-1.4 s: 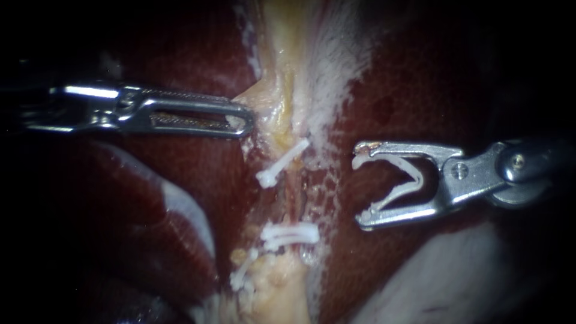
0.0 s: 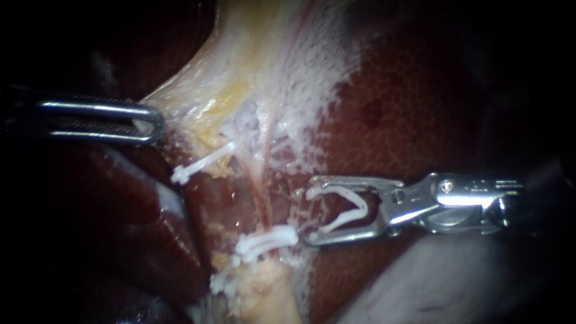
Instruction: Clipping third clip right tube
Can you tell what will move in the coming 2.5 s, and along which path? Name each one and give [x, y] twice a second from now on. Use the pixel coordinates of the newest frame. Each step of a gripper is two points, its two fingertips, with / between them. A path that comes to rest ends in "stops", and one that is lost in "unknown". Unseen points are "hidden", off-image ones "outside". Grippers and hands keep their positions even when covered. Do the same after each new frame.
white surgical clip: [338, 208] [308, 213] [282, 218] [272, 216] [267, 214] [269, 211]
right gripper: [309, 182]/[304, 239] [284, 187]/[275, 244] [261, 191]/[250, 248] [250, 190]/[241, 248] [241, 193]/[235, 240] [241, 201]/[237, 223]

